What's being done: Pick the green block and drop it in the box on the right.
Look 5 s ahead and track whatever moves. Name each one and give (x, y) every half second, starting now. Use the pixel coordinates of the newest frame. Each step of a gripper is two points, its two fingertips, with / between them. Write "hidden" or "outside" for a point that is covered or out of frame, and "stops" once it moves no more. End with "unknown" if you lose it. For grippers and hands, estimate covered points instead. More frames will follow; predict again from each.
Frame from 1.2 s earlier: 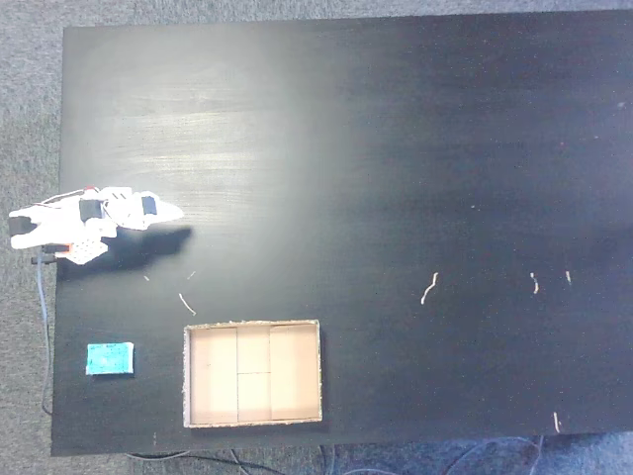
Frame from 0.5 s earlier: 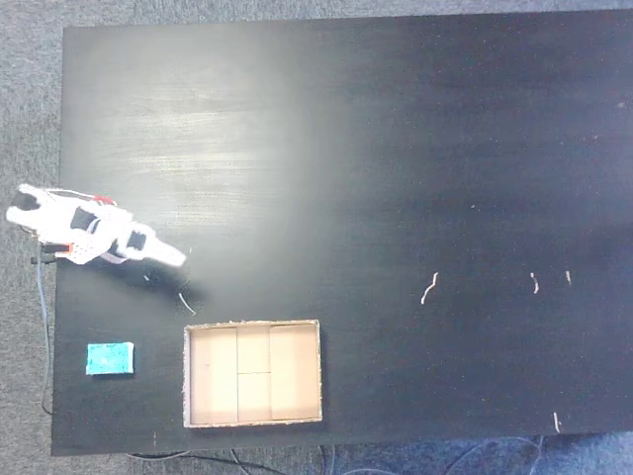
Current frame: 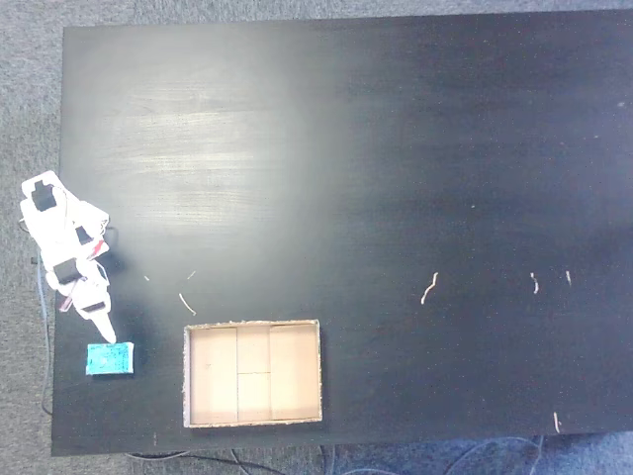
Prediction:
blue-green block: (110, 358) (110, 358) (112, 361) (112, 358) (112, 352) (157, 369) (225, 401) (249, 402) stops
gripper: (110, 302)/(116, 338) (99, 326)/(105, 364) (107, 351)/(112, 389) (107, 338)/(113, 374) (113, 340)/(117, 359) (147, 372)/(146, 384) (230, 393)/(238, 407) (184, 218)/(184, 218) (187, 213)/(187, 213) stops

